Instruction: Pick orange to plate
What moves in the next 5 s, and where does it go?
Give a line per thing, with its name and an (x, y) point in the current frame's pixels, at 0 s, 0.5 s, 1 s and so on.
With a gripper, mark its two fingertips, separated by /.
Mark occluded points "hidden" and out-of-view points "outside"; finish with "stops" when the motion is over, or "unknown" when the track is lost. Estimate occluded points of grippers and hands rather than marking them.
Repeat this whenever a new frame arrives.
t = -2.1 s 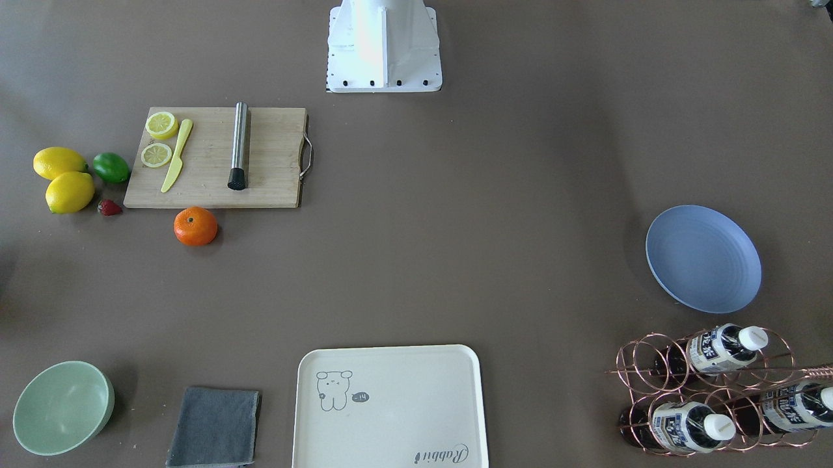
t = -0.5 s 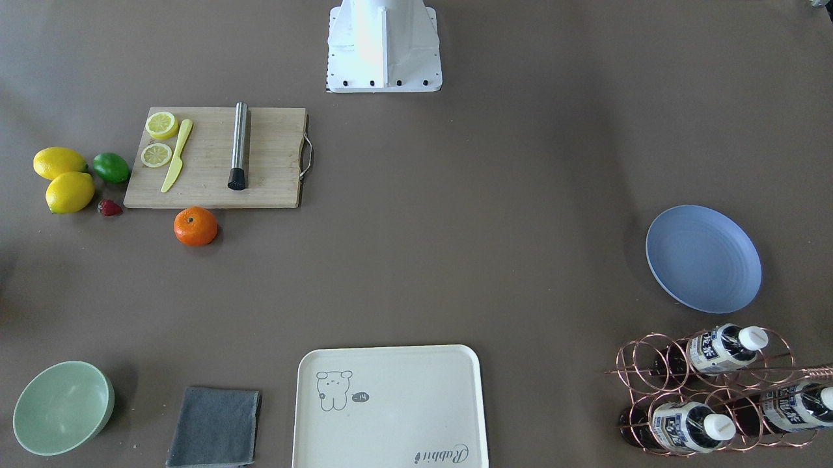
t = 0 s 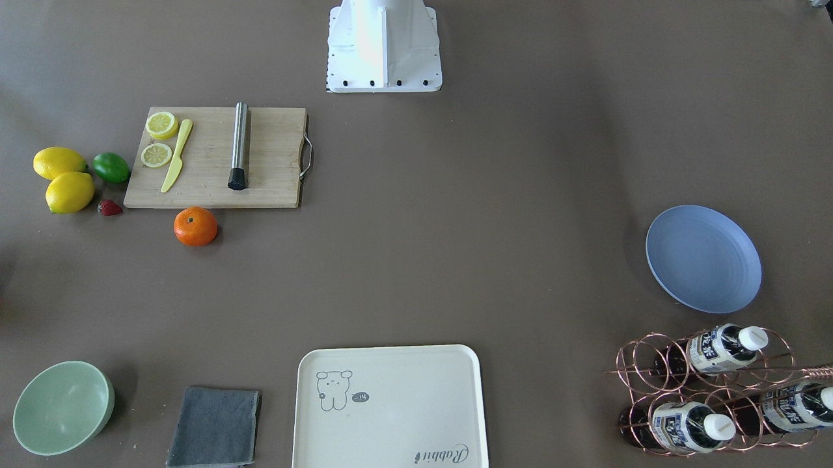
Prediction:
blue plate: (703, 259) (703, 259) (703, 259) (703, 259) (703, 259) (702, 259) (683, 262) (620, 257) (519, 236) (419, 216) (383, 207)
robot's left gripper: outside outside/(808, 207) (790, 245)/(748, 241) (772, 253)/(739, 249) (764, 258)/(740, 256) (756, 258)/(746, 258) (746, 260)/(744, 260) (666, 243)/(665, 243) (526, 223)/(525, 223) (449, 200)/(448, 200) (430, 192)/(429, 192)
robot's right gripper: outside outside outside outside outside outside outside (1, 188)/outside (101, 200)/(52, 216) (173, 209)/(124, 222) (204, 216)/(156, 226)

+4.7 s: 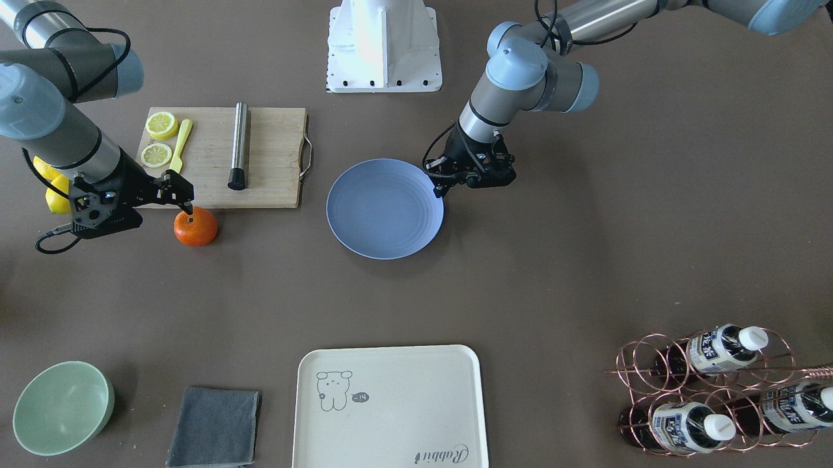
orange: (195, 226) (195, 226) (199, 226) (248, 217) (297, 208) (344, 200) (356, 198) (369, 196) (375, 196) stops
robot's left gripper: (439, 196)/(438, 196) (430, 192)/(429, 192) (434, 192)/(427, 192) (443, 190)/(420, 192) (488, 196)/(465, 198) (584, 207)/(560, 207) (615, 209)/(590, 209) (616, 209)/(591, 209) (616, 209)/(591, 210) (622, 212)/(596, 212) (708, 213)/(679, 211)
robot's right gripper: (188, 211)/(139, 223) (208, 218)/(160, 228) (216, 222)/(170, 233) (220, 225)/(179, 235) (262, 225)/(223, 235) (366, 200)/(328, 206) (394, 196)/(358, 202) (394, 197)/(358, 202) (398, 194)/(356, 200) (388, 195)/(342, 202) (237, 216)/(185, 227)

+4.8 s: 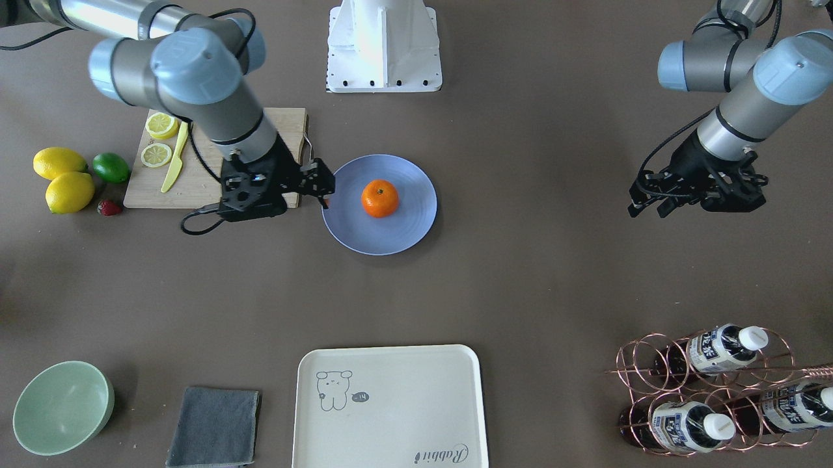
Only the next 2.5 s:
robot's left gripper: (662, 215)/(635, 215) (796, 199)/(764, 196) outside outside stops
robot's right gripper: (315, 208)/(266, 216) (105, 218)/(49, 235) outside outside outside outside

